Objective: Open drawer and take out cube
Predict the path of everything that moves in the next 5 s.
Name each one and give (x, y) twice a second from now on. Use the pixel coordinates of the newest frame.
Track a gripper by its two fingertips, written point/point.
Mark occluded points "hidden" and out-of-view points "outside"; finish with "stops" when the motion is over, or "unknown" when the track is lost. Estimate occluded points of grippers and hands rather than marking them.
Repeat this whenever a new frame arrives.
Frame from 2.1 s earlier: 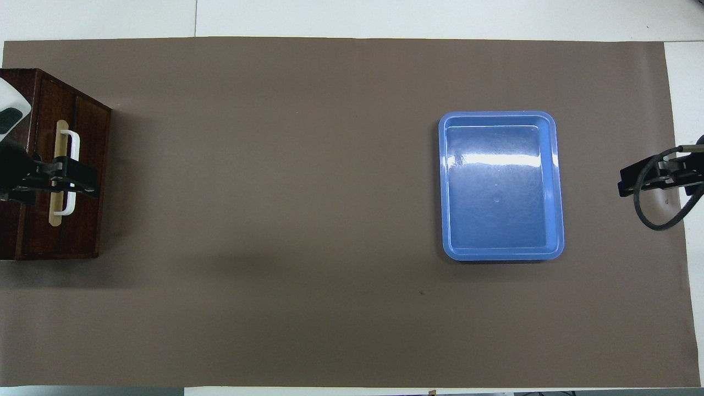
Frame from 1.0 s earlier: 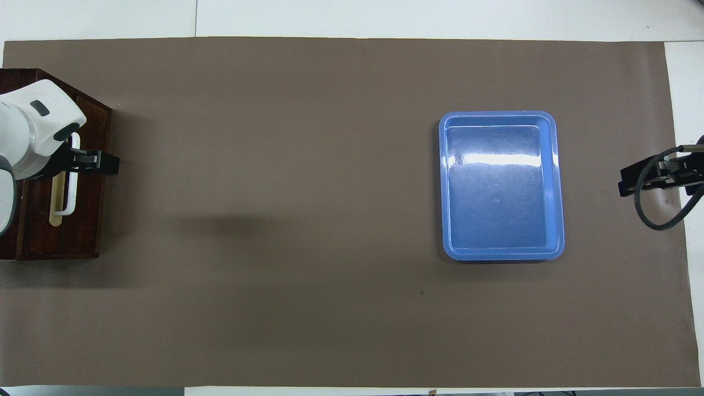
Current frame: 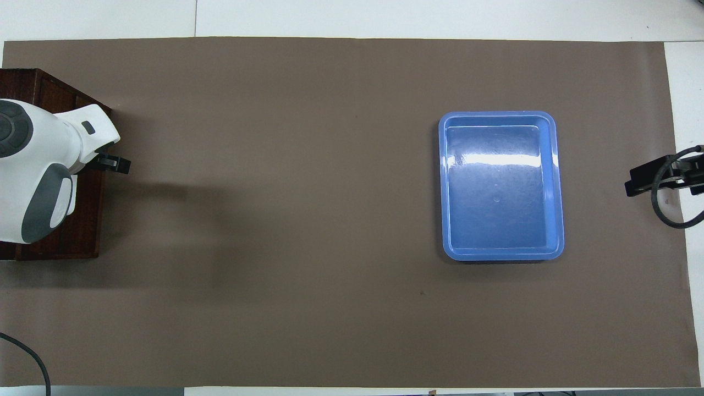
wooden drawer with white handle: (51, 168) (62, 168) (90, 171) stops
yellow cube: hidden hidden hidden hidden (95, 182) (93, 185) (92, 186) (97, 185) (97, 182) (88, 169) (145, 160)
robot's left gripper: (116, 164)/(67, 154) (172, 165)/(127, 153) (203, 169)/(157, 158) (123, 122)/(67, 128) (107, 142)/(63, 166) (107, 153)/(66, 179) (105, 152)/(64, 179) (105, 152)/(65, 179) (105, 164)/(80, 181) (87, 146)/(60, 163) (222, 150)/(206, 176)
robot's right gripper: (692, 187)/(631, 189) (690, 187)/(630, 189) (689, 187)/(628, 189) (690, 187)/(630, 189) (689, 187)/(628, 189) (666, 196)/(608, 192) (572, 217)/(524, 194) (489, 213)/(453, 179) (479, 213)/(444, 178) stops

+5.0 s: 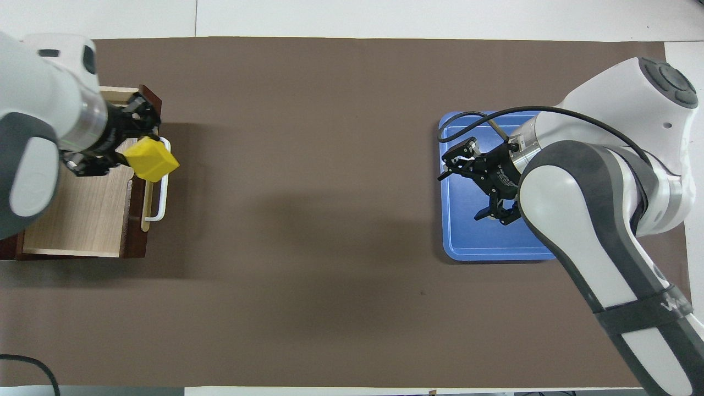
yellow cube: (151, 160) (323, 186) (352, 190) (354, 192) (356, 198) (356, 197) (355, 197) (351, 195) (350, 191) (367, 179) (450, 150)
robot's left gripper: (234, 153)/(220, 179) (329, 174)/(327, 203) (339, 178)/(343, 205) (337, 180)/(345, 207) (342, 186)/(351, 212) (339, 184)/(348, 210) (338, 184)/(347, 210) (334, 181)/(342, 207) (329, 178)/(341, 211) (240, 151)/(247, 195) (142, 135)/(148, 181)
robot's right gripper: (474, 214)/(442, 177) (457, 222)/(428, 184) (422, 231)/(402, 189) (383, 213)/(371, 169) (351, 219)/(337, 175) (371, 207)/(357, 164) (368, 213)/(353, 170) (361, 205)/(353, 179) (362, 203)/(353, 176) (376, 193)/(369, 165) (471, 164)/(468, 136)

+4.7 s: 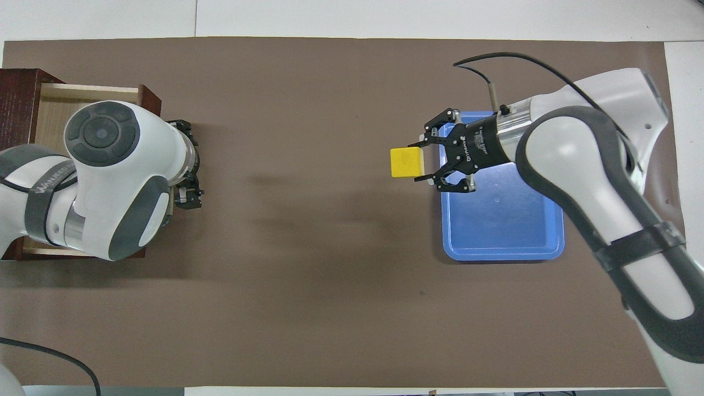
wooden drawer with white handle: (90, 171) (76, 169) (51, 168) stops
yellow cube: (407, 162) (477, 142) (475, 141) (471, 148) (469, 152) stops
robot's left gripper: (191, 145)/(198, 189) (118, 131)/(121, 177) (44, 128)/(46, 174) (60, 124)/(53, 170) (89, 154)/(45, 190) (126, 197)/(71, 214) (140, 198)/(85, 211) (132, 201)/(76, 212) (129, 200)/(72, 209) (96, 198)/(36, 210) (92, 194)/(32, 207)
robot's right gripper: (416, 177)/(411, 149) (481, 157)/(479, 131) (479, 156)/(475, 132) (474, 161)/(470, 138) (472, 165)/(467, 142) (479, 171)/(470, 134) (517, 167)/(495, 130) (605, 158)/(556, 147) (663, 174)/(605, 178) (667, 183)/(610, 186) (679, 187)/(620, 191)

